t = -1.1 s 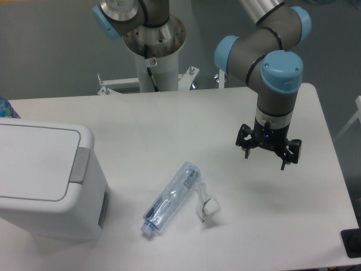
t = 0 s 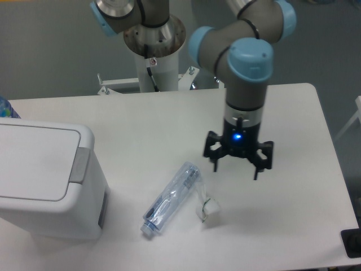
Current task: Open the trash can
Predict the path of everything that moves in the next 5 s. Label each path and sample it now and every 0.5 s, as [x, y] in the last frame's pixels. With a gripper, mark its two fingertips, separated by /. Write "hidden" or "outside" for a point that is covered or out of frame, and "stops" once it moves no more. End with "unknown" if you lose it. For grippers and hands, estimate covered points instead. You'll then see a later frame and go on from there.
gripper: [254, 177]/[217, 170] [199, 181]/[157, 175] [164, 176]/[119, 168] [144, 178]/[98, 168] [136, 183]/[92, 173] [127, 182]/[83, 172] [129, 182]/[86, 172] [129, 182]/[85, 172] [129, 182]/[85, 172] [128, 181]/[85, 172] [133, 182]/[89, 172]

